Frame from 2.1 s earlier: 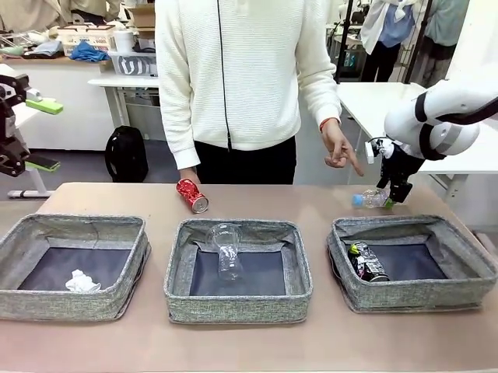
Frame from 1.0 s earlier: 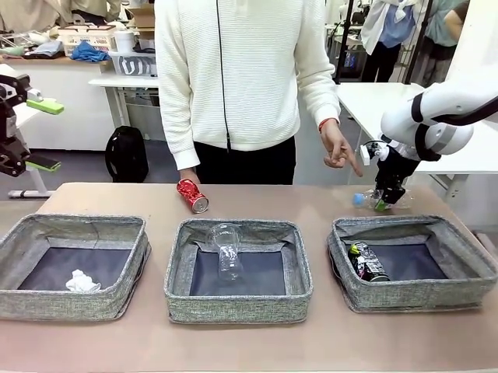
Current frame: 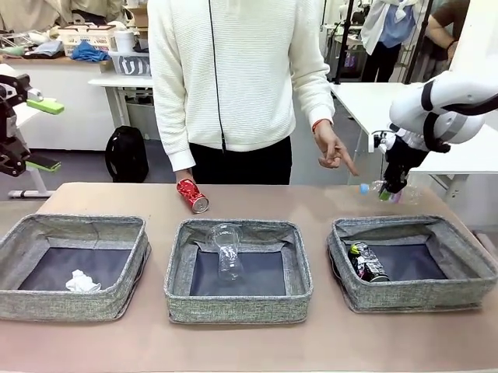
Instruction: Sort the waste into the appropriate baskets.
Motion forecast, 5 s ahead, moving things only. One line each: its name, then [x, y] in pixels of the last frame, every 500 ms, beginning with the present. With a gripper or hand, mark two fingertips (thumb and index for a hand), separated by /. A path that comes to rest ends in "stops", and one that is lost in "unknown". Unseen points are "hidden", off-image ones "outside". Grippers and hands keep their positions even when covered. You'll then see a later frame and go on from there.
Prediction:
plastic water bottle with blue cap: [391, 192] [391, 166] [387, 149] [376, 144] [367, 136] [365, 135] [354, 127] [298, 93] [247, 87] [239, 78] [241, 67]
hand on the left: [195, 189]/[189, 200] [188, 190]/[181, 201] [182, 191]/[176, 202] [183, 190]/[177, 201] [190, 190]/[184, 201] [199, 189]/[192, 200] stops
hand on the right: [328, 162]/[357, 176] [296, 180]/[311, 191] [276, 190]/[282, 200] [276, 191]/[282, 201] [279, 191]/[285, 202] [284, 190]/[290, 202] stops
robot's right gripper: [385, 192]/[386, 196] [409, 158]/[405, 159] [363, 151]/[357, 148] [370, 149]/[364, 147] [359, 141]/[351, 138] [359, 141]/[351, 138] [354, 138]/[345, 134] [288, 96]/[277, 92] [244, 96]/[231, 93] [243, 77]/[230, 75] [245, 73]/[231, 71]

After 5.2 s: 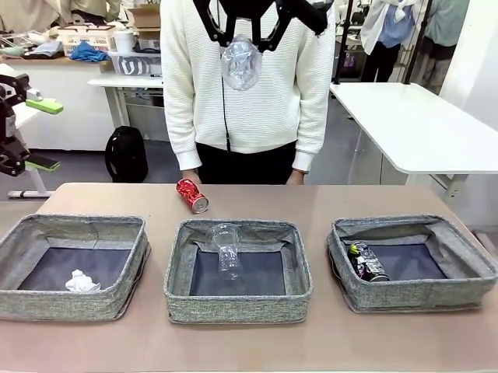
plastic water bottle with blue cap: [241, 63] [241, 63] [241, 63] [242, 63] [242, 63] [244, 70] [251, 116] [244, 196] [252, 233] [253, 253] [255, 267]
crushed clear plastic cup: [227, 252] [227, 252] [227, 252] [227, 252] [227, 252] [227, 252] [227, 252] [227, 252] [226, 252] [218, 254] [215, 257]
hand on the right: [286, 190]/[293, 202] [286, 190]/[293, 202] [282, 185]/[289, 198] [267, 180]/[277, 199] [252, 176]/[265, 199] [240, 172]/[256, 200] [241, 172]/[258, 199] [242, 172]/[258, 198] outside outside outside
robot's right gripper: [245, 74]/[231, 73] [245, 74]/[231, 73] [245, 74]/[231, 73] [245, 74]/[231, 73] [245, 74]/[231, 73] [245, 74]/[231, 73] [256, 122]/[244, 122] [239, 201]/[228, 200] [249, 225]/[240, 225] [261, 221]/[227, 219] [263, 221]/[225, 219]

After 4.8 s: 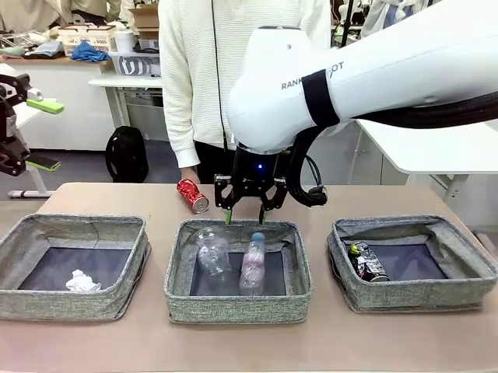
plastic water bottle with blue cap: [253, 266] [258, 269] [263, 271] [268, 274] stops
crushed clear plastic cup: [214, 255] [217, 259] [220, 264] [223, 268] stops
hand on the left: [200, 187]/[194, 198] [195, 189]/[189, 199] [190, 190]/[184, 201] [185, 191]/[180, 202] [189, 190]/[184, 201] [202, 188]/[195, 200] [203, 187]/[197, 199] [205, 186]/[199, 197] [208, 171]/[198, 185] [212, 155]/[198, 173] [212, 152]/[196, 171]
robot's left gripper: [62, 114]/[58, 164] [62, 114]/[58, 164] [62, 114]/[58, 163] [61, 114]/[58, 163] [61, 114]/[58, 163] [62, 114]/[58, 163] [62, 114]/[58, 163] [62, 114]/[58, 163] [62, 114]/[58, 163] [62, 114]/[58, 163] [87, 141]/[65, 178]
robot's right gripper: [259, 222]/[229, 221] [265, 219]/[223, 216] [248, 192]/[212, 172] [351, 178]/[339, 134] [415, 181]/[420, 131] [401, 182]/[403, 134] stops

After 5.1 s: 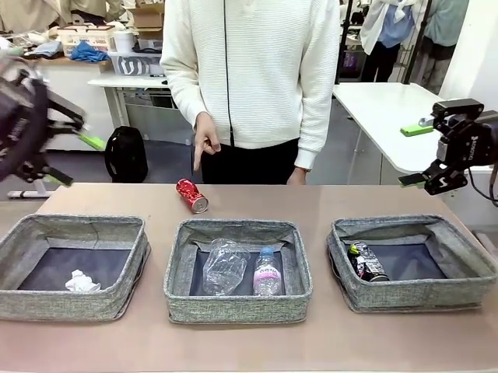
crushed red soda can: [192, 196] [192, 196] [192, 196] [192, 196] [192, 196] [192, 196] [192, 196] [193, 196] [195, 195] [192, 194] [182, 192]
hand on the left: [212, 152]/[195, 171] [211, 153]/[194, 172] [211, 153]/[194, 172] [211, 153]/[194, 172] [212, 153]/[195, 172] [211, 153]/[195, 172] [211, 153]/[195, 172] [211, 153]/[195, 172] [210, 153]/[194, 171] [209, 155]/[196, 172] [206, 163]/[201, 176]
robot's left gripper: [104, 149]/[75, 180] [151, 168]/[109, 181] [171, 163]/[131, 178] [209, 173]/[177, 186] [208, 182]/[179, 195] [205, 189]/[178, 202] [207, 187]/[182, 202] [210, 188]/[185, 203] [200, 197]/[196, 199] stops

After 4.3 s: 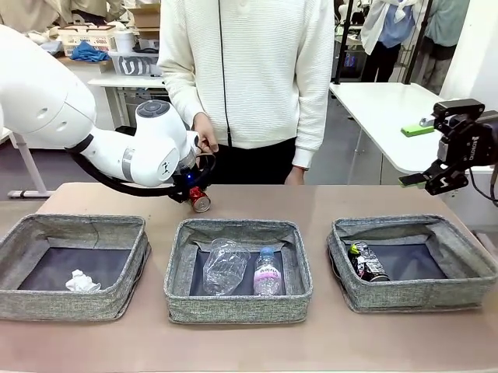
crushed red soda can: [196, 195] [186, 193] [176, 190] [161, 180] [164, 179] [185, 146] [220, 72] [237, 62] stops
hand on the left: [210, 152]/[194, 171] [207, 160]/[199, 174] [204, 168]/[204, 178] [193, 186]/[188, 196] [182, 186]/[175, 197] [181, 187]/[175, 198] [188, 190]/[183, 201] [205, 190]/[199, 201] stops
hand on the right: [285, 186]/[291, 200] [281, 186]/[287, 199] [277, 186]/[283, 199] [272, 186]/[278, 198] [270, 187]/[276, 199] [272, 189]/[278, 201] [279, 190]/[285, 202] [290, 189]/[296, 202] [290, 190]/[296, 202] [290, 190]/[296, 202] [291, 184]/[295, 195]
robot's left gripper: [202, 195]/[193, 200] [201, 195]/[193, 199] [193, 205]/[184, 210] [173, 181]/[162, 186] [173, 184]/[161, 190] [195, 160]/[180, 164] [234, 84]/[215, 85] [252, 73]/[233, 75] stops

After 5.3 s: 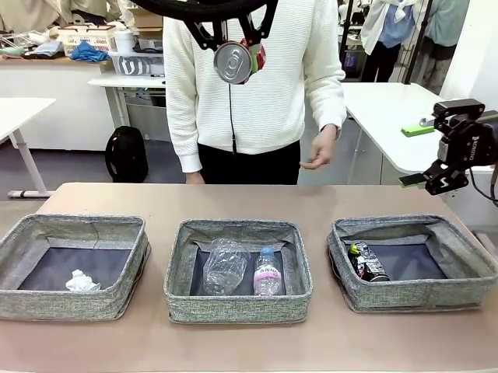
crushed red soda can: [239, 61] [239, 61] [266, 90] [293, 119] [349, 175] [408, 234] [404, 231] [406, 251] [417, 272] [424, 277] [424, 277]
hand on the left: [205, 190]/[199, 201] [205, 188]/[199, 200] [205, 189]/[199, 200] [204, 189]/[198, 201] [204, 189]/[198, 201] [205, 189]/[198, 200] [205, 188]/[198, 200] [204, 188]/[198, 200] [203, 188]/[197, 200] [194, 188]/[188, 200] [187, 188]/[181, 199]
hand on the right: [310, 160]/[300, 164] [351, 169]/[370, 194] [352, 170]/[372, 194] [352, 171]/[373, 195] outside outside outside outside outside [281, 181]/[286, 194] [279, 183]/[285, 195]
robot's left gripper: [254, 72]/[235, 74] [254, 72]/[235, 74] [254, 72]/[235, 74] [277, 95]/[259, 98] [375, 175]/[357, 181] [424, 227]/[407, 231] [416, 225]/[399, 228] [432, 218]/[384, 226] [430, 213]/[382, 222] [407, 199]/[359, 210] [257, 132]/[222, 157]
robot's right gripper: [403, 181]/[405, 133] [403, 181]/[405, 133] [403, 181]/[405, 133] [430, 181]/[435, 132] outside outside outside outside outside outside [475, 178]/[485, 129]

